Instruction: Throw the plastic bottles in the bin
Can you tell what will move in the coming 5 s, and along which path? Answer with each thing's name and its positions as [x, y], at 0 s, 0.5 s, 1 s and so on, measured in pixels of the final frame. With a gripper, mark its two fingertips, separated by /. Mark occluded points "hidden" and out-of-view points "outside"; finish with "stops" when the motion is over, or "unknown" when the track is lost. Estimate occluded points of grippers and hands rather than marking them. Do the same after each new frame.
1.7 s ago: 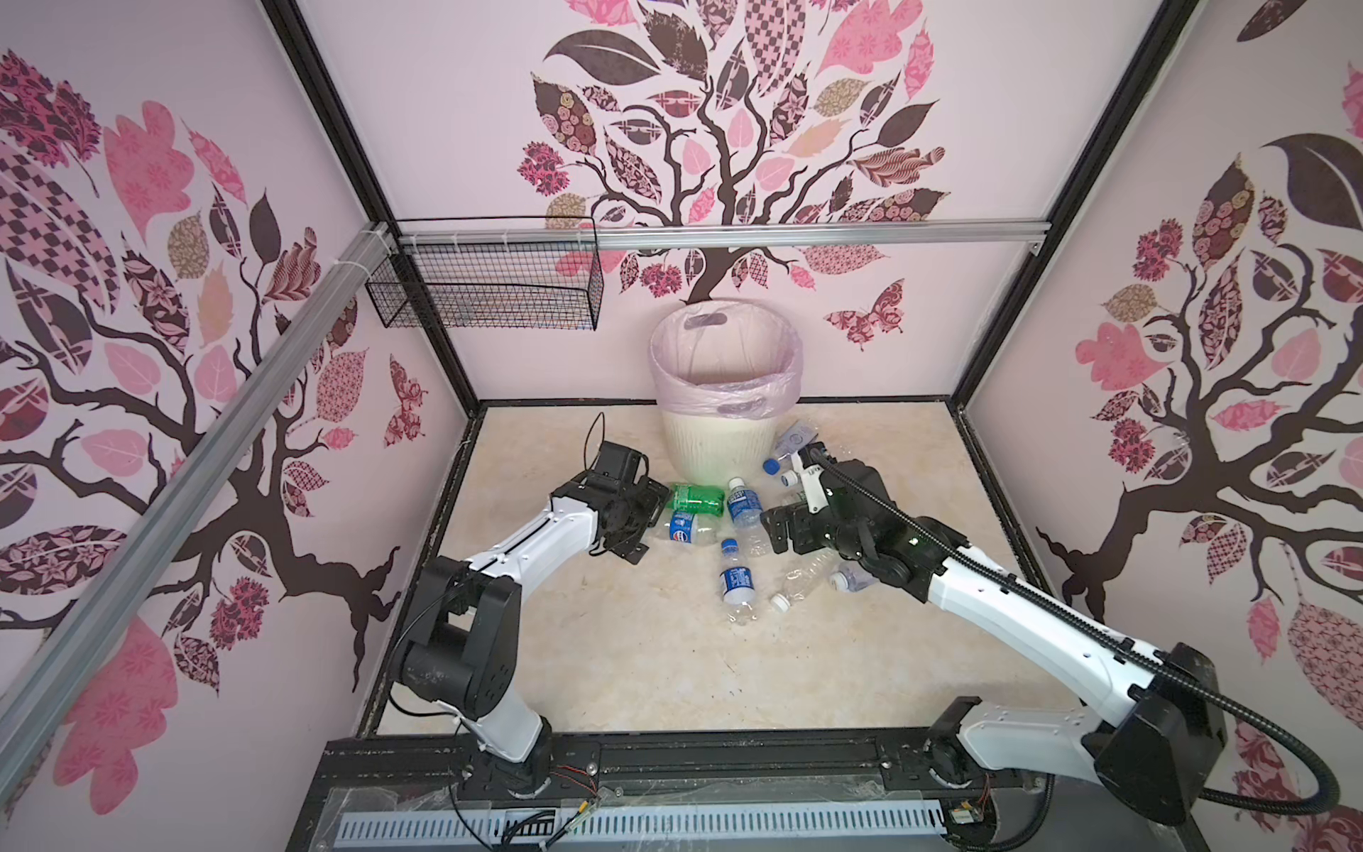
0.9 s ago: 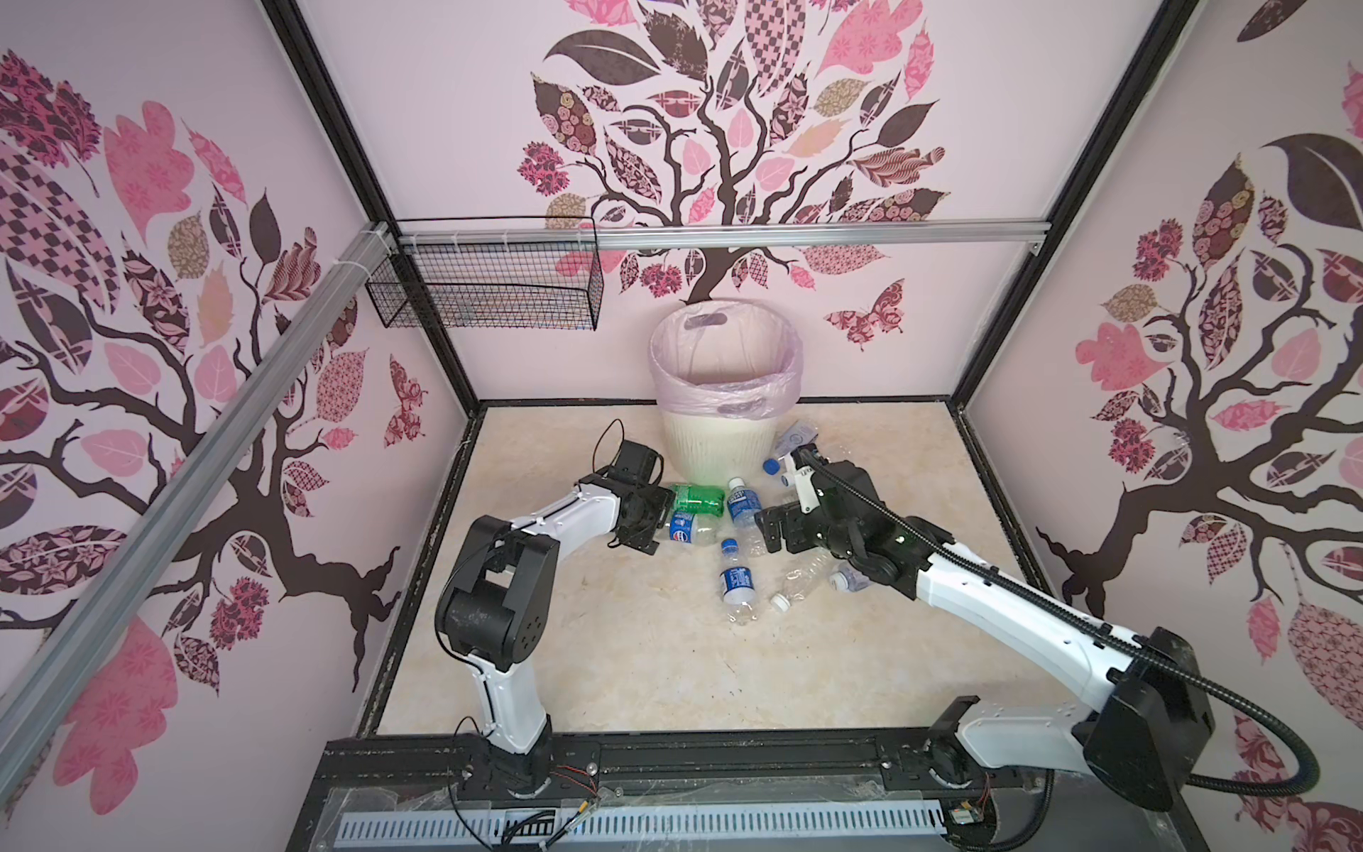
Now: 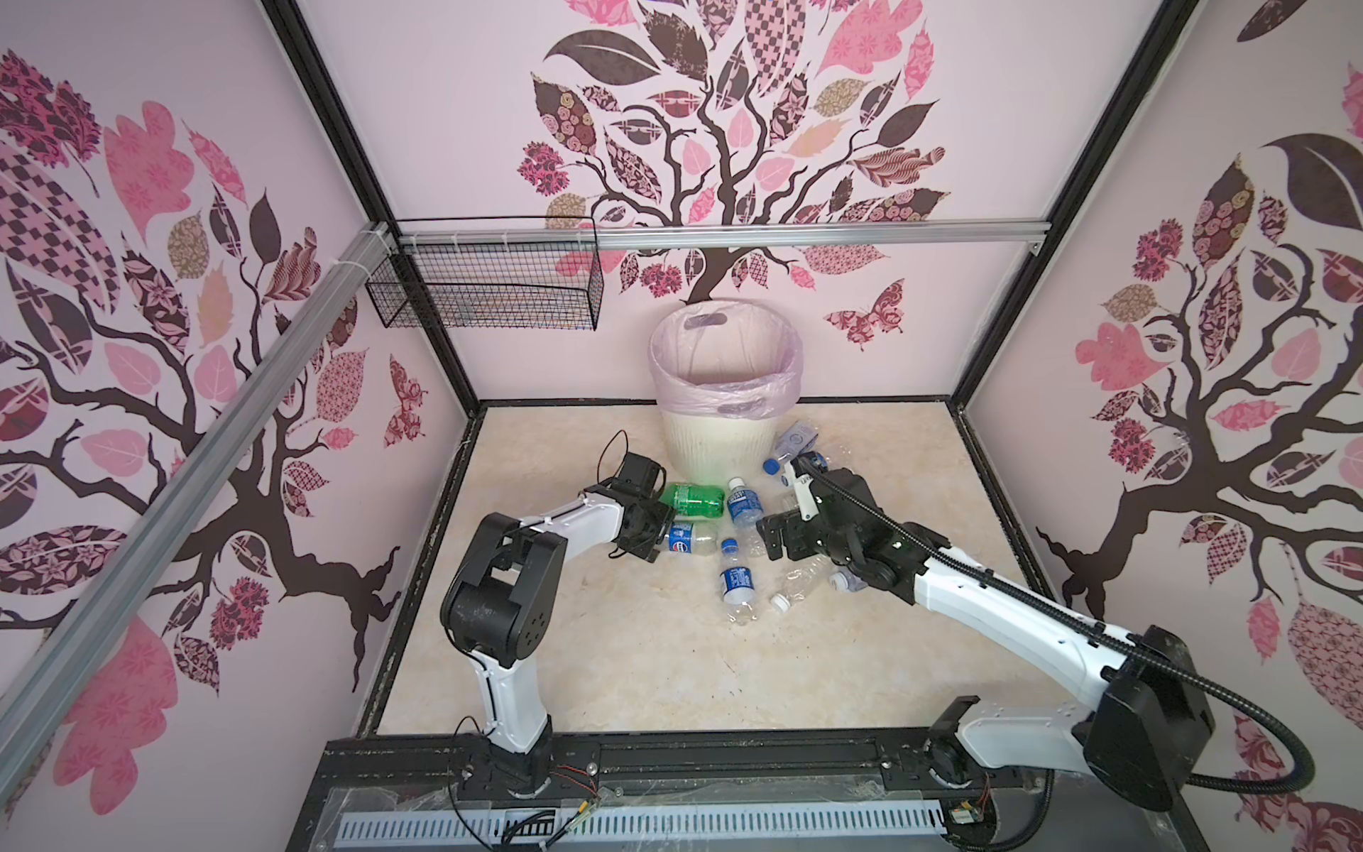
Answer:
small blue-label water bottle: [686, 537] [685, 526] [692, 513] [716, 507] [726, 498] [728, 498] [743, 452] [822, 266] [733, 319] hidden hidden
robot's left gripper: [657, 550]/[669, 522] [650, 539]/[667, 515] [660, 501]/[682, 486] [691, 486]/[714, 478] [701, 479]/[723, 472] [698, 475]/[728, 462] [657, 404]/[696, 386] [671, 397]/[717, 392] [660, 402]/[709, 398] [660, 426]/[709, 421] [674, 479]/[718, 471]
robot's right gripper: [757, 525]/[806, 511] [753, 527]/[801, 515] [738, 516]/[783, 502] [724, 511]/[761, 496] [716, 511]/[743, 500] [718, 510]/[739, 500] [736, 468]/[763, 460] [802, 301]/[842, 293] [730, 292]/[787, 286] [750, 281]/[810, 278] [806, 404]/[867, 405]

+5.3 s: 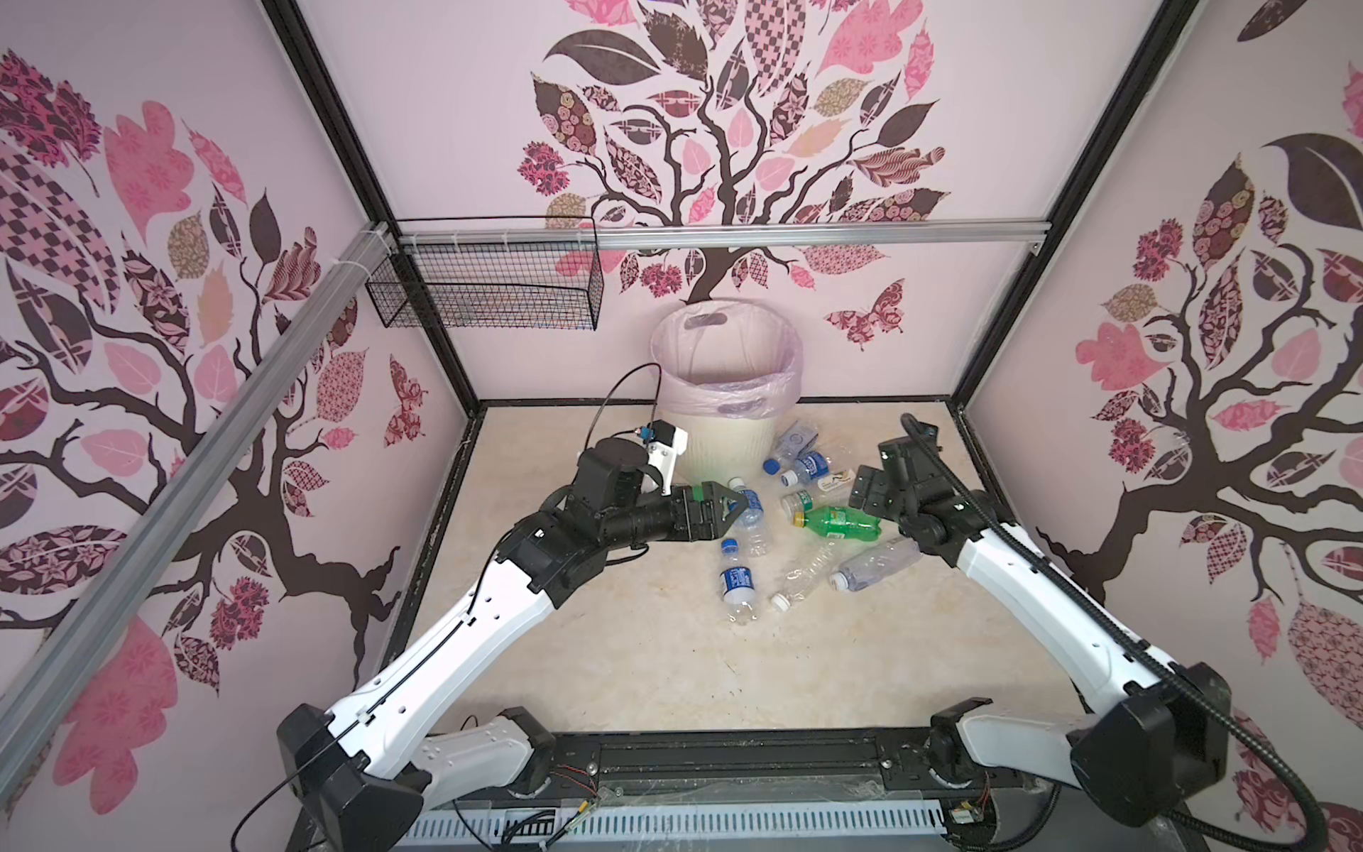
bluish translucent bottle: [877, 562] [877, 562] [877, 562] [877, 562] [876, 565] [878, 573] [871, 546] [823, 511] [797, 486] [787, 476] [761, 457]
robot's left gripper: [701, 506]/[746, 504] [733, 553]/[786, 566] [722, 555]/[776, 575] [699, 540]/[754, 563] [684, 518]/[739, 543] [707, 544]/[761, 568] [736, 548]/[790, 568] [750, 523]/[803, 535] [763, 518]/[811, 525] [773, 509]/[802, 514] [746, 508]/[773, 513]
robot's right gripper: [862, 483]/[919, 499] [892, 520]/[938, 554] [887, 532]/[925, 570] [882, 536]/[915, 571] [884, 542]/[907, 568] [886, 543]/[905, 565] [876, 500]/[895, 518] [816, 464]/[836, 474] [785, 453]/[803, 460] [777, 447]/[797, 453] [772, 438]/[808, 449]

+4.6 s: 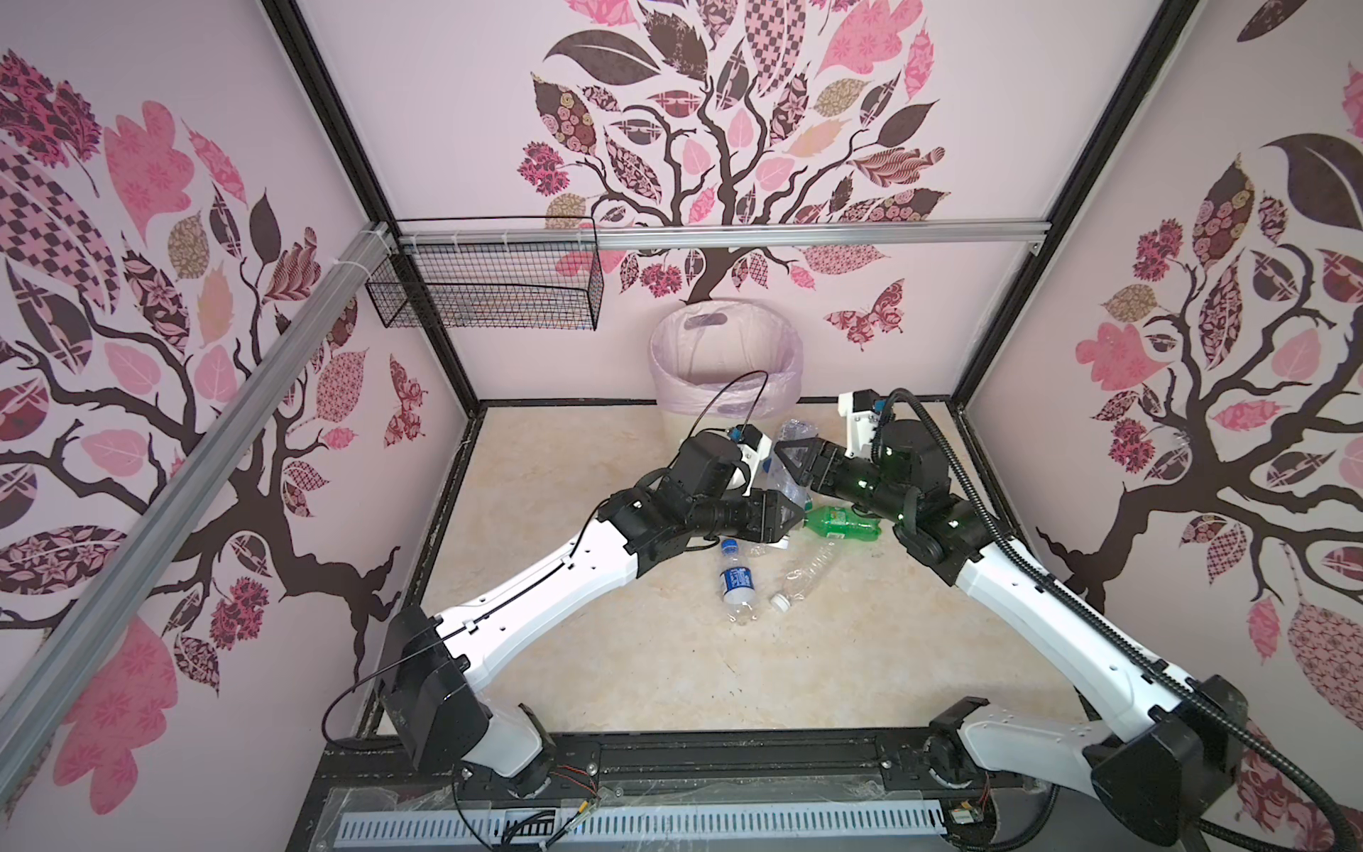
bluish translucent bottle: [786, 475] [755, 452] [728, 381] [705, 256] hidden hidden hidden hidden hidden hidden hidden
robot's left gripper: [772, 510]/[799, 513] [735, 507]/[763, 513] [691, 429]/[722, 438] [676, 274]/[716, 283] [670, 296]/[729, 301] [667, 299]/[730, 306] [648, 387]/[706, 396] [615, 471]/[658, 442] [635, 516]/[654, 470] [644, 517]/[654, 479] [651, 510]/[656, 484]
robot's right gripper: [776, 446]/[797, 454] [775, 430]/[813, 440] [786, 407]/[830, 409] [787, 410]/[833, 408] [789, 417]/[836, 414] [791, 424]/[835, 424] [788, 438]/[833, 438] [751, 489]/[800, 477] [738, 518]/[789, 502] stops

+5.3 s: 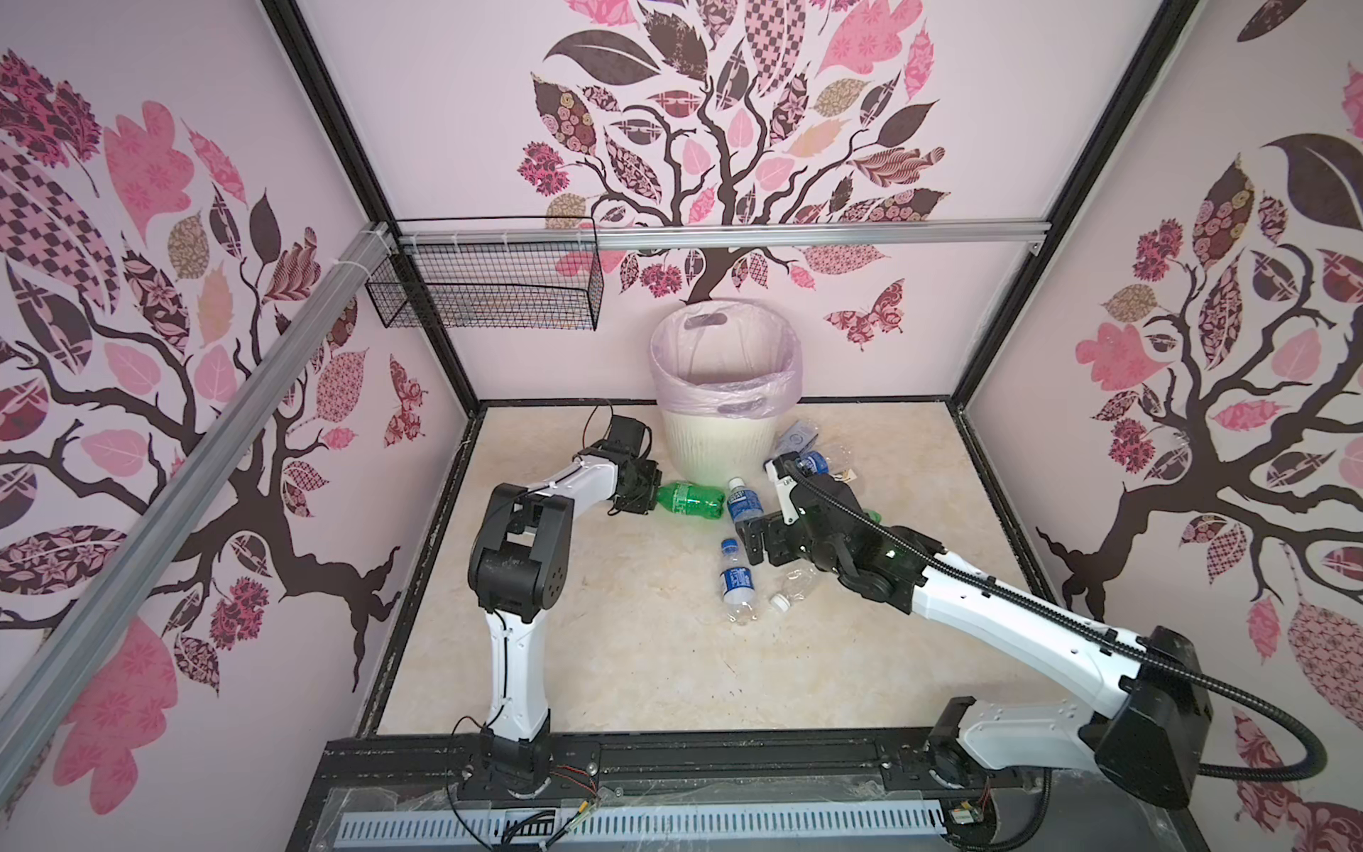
green bottle with yellow cap: [688, 498] [679, 498] [675, 484] [672, 469] [696, 469] [716, 469] [716, 471] [745, 412] [779, 345] [751, 350] hidden
robot's left gripper: [653, 500]/[656, 485] [644, 497]/[649, 483] [618, 473]/[628, 461] [632, 428]/[647, 421] [674, 426]/[691, 423] [695, 427]/[711, 423] [694, 427]/[714, 423] [655, 428]/[712, 424] [641, 392]/[703, 410] [660, 386]/[718, 416] [650, 403]/[708, 432]
robot's right gripper: [736, 527]/[786, 511] [737, 530]/[788, 514] [736, 526]/[787, 510] [721, 489]/[772, 470] [707, 483]/[753, 463] [697, 485]/[734, 470] [699, 485]/[725, 473] [714, 476]/[740, 466] [758, 359]/[789, 350] [741, 240]/[785, 235] [725, 280]/[781, 278]

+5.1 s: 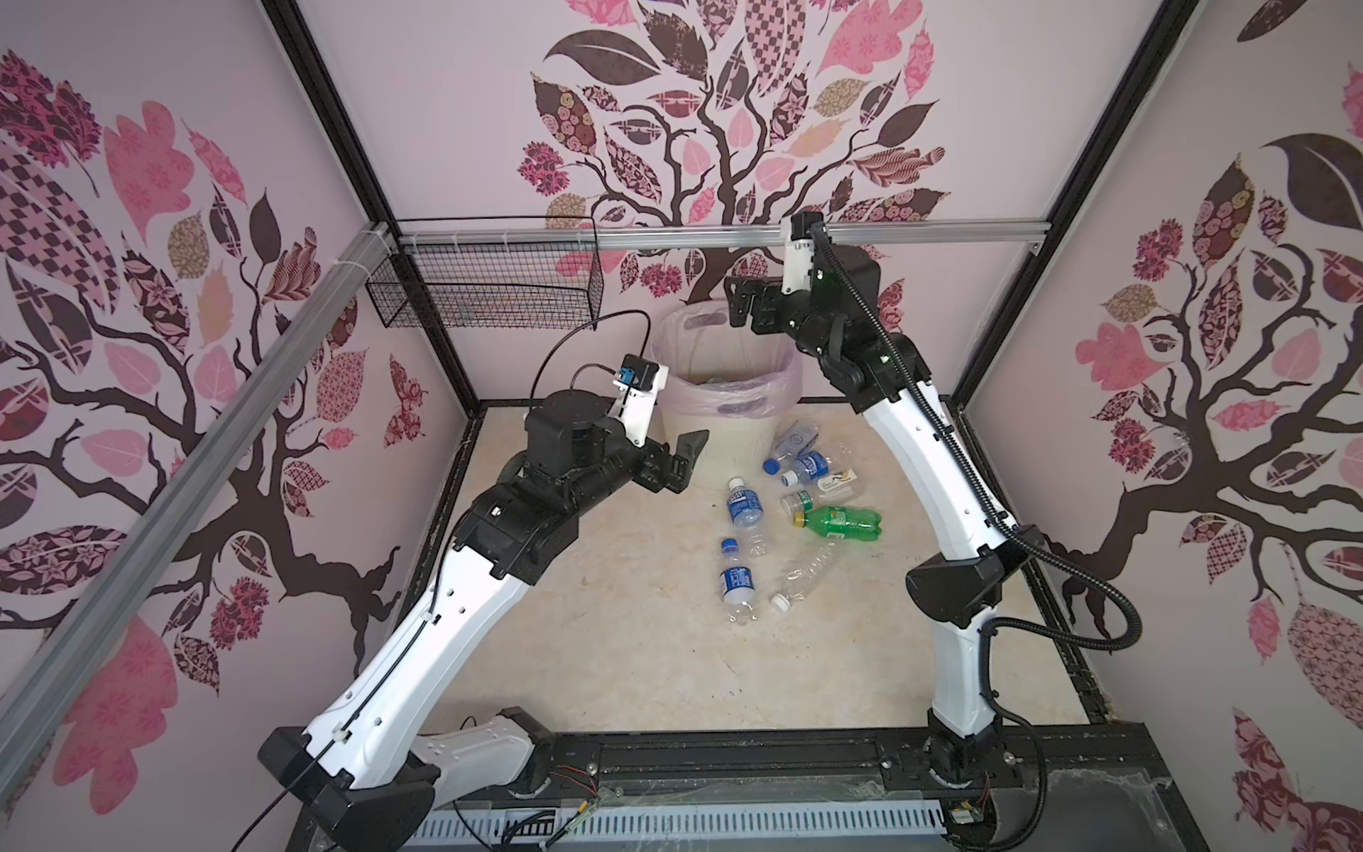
clear bottle with white cap: [805, 573] [805, 573] [805, 573] [805, 573] [805, 573] [805, 573] [810, 575] [822, 579] [817, 551] [808, 530] [798, 510]
robot's left gripper: [649, 406]/[707, 435] [654, 435]/[710, 454] [660, 486]/[712, 499] [684, 543]/[734, 559] [689, 558]/[740, 573] [681, 569]/[732, 582] [682, 571]/[732, 583] [684, 572]/[734, 583] [689, 573]/[739, 584] [727, 555]/[775, 558] [754, 545]/[791, 546]
robot's right gripper: [726, 281]/[782, 279] [737, 332]/[792, 328] [781, 409]/[837, 406] [806, 527]/[860, 532] [795, 547]/[845, 558] [793, 548]/[842, 561] [803, 552]/[839, 562] [810, 555]/[836, 561] [806, 528]/[831, 535] [785, 471]/[807, 479] [778, 462]/[799, 469]

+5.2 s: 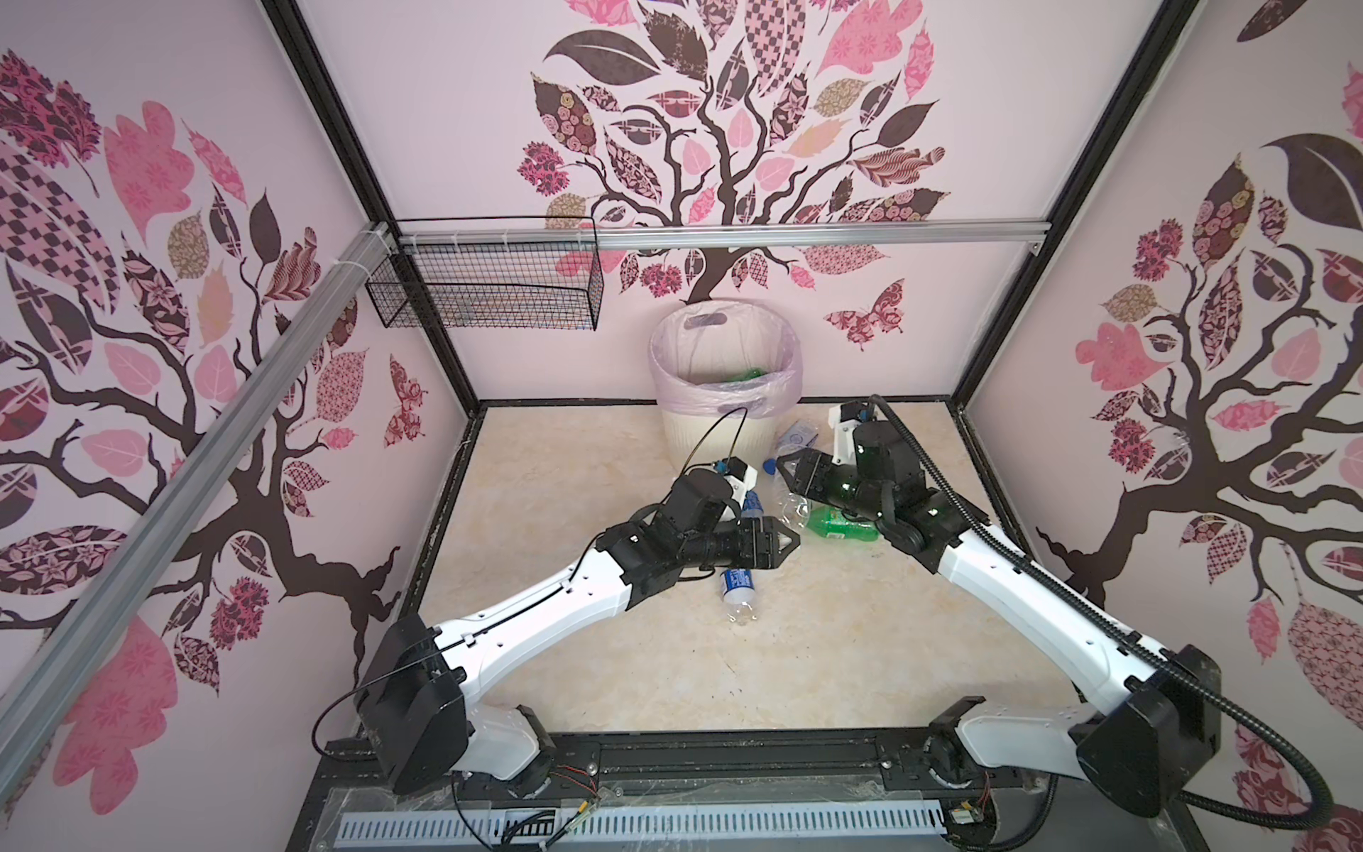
clear bottle with white cap: [794, 503] [793, 501] [782, 498] [757, 455] [736, 374] [730, 278] [726, 219] hidden hidden hidden hidden
robot's left gripper: [763, 541]/[799, 542] [780, 542]/[799, 541] [774, 537]/[789, 537] [743, 515]/[760, 517] [714, 410]/[734, 415] [706, 308]/[730, 314] [687, 303]/[745, 309] [683, 301]/[747, 308] [675, 385]/[733, 387] [690, 541]/[742, 534] [708, 598]/[759, 591]
robot's right gripper: [777, 461]/[798, 469] [777, 459]/[798, 466] [771, 456]/[804, 467] [771, 437]/[813, 449] [784, 406]/[828, 406] [795, 397]/[846, 390] [798, 397]/[849, 390] [801, 402]/[852, 397] [801, 434]/[851, 431] [809, 514]/[858, 513] [815, 529]/[863, 529]

